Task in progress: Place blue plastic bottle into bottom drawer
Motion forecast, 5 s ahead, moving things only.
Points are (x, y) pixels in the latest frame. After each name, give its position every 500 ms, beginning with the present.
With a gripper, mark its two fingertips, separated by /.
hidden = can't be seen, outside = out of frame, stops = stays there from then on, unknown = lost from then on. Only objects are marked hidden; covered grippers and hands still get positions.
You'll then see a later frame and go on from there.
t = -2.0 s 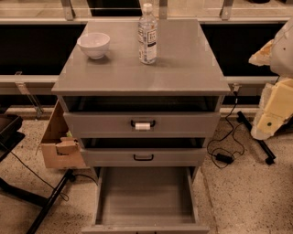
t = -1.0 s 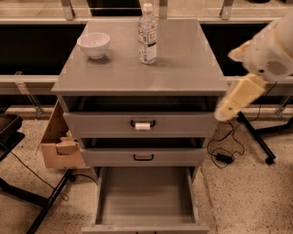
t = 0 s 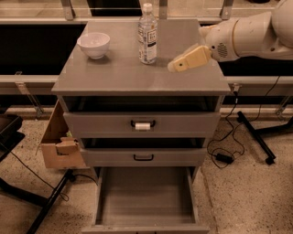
clear plastic bottle: (148, 36) (148, 36) (148, 36) (148, 36) (148, 36) (148, 36) (147, 36) (145, 35) (146, 35) (144, 22) (149, 9)
robot gripper with yellow fingers: (169, 68)/(200, 30) (165, 69)/(195, 31) (154, 65)/(185, 32) (143, 60)/(174, 32) (138, 56)/(170, 32) (136, 49)/(163, 31) (136, 39)/(152, 27) (135, 36)/(149, 25) (136, 36)/(150, 25) (134, 25)/(148, 12) (137, 10)/(153, 3)

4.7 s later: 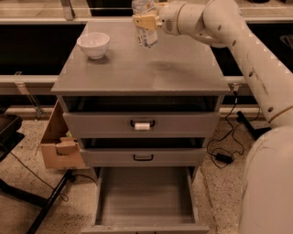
clear plastic bottle: (145, 16) (151, 5) (150, 23) (150, 63) (155, 113) (152, 127) (151, 141) (151, 153) (150, 161) (148, 162) (145, 168)
robot gripper with yellow fingers: (133, 19)/(148, 5) (138, 5)/(156, 1) (136, 24)/(157, 15) (136, 66)/(159, 50) (142, 114)/(163, 100) (139, 128)/(160, 115) (140, 142)/(158, 128) (141, 155)/(157, 140) (141, 164)/(155, 148) (140, 165)/(154, 150) (137, 172)/(150, 156)

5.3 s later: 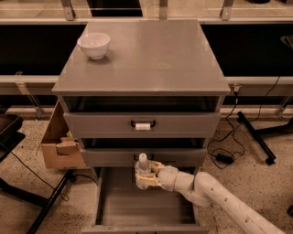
clear plastic bottle: (143, 173) (140, 177) (137, 180) (132, 185) (129, 187) (128, 189) (125, 193) (123, 194) stops
robot gripper with yellow fingers: (136, 177)/(147, 161) (134, 182)/(144, 165) (131, 185)/(140, 169) (127, 189)/(134, 173) (124, 193)/(130, 177) (123, 195)/(128, 179) (120, 199)/(125, 183) (119, 201)/(124, 184) (119, 202)/(124, 185) (120, 209)/(124, 180) (121, 212)/(126, 175)

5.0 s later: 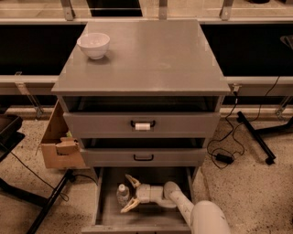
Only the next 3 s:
robot gripper with yellow fingers: (121, 212)/(126, 175) (135, 208)/(137, 172) (145, 209)/(145, 172) (152, 212)/(153, 175) (160, 216)/(160, 178) (161, 217)/(163, 177) (162, 218)/(167, 177)

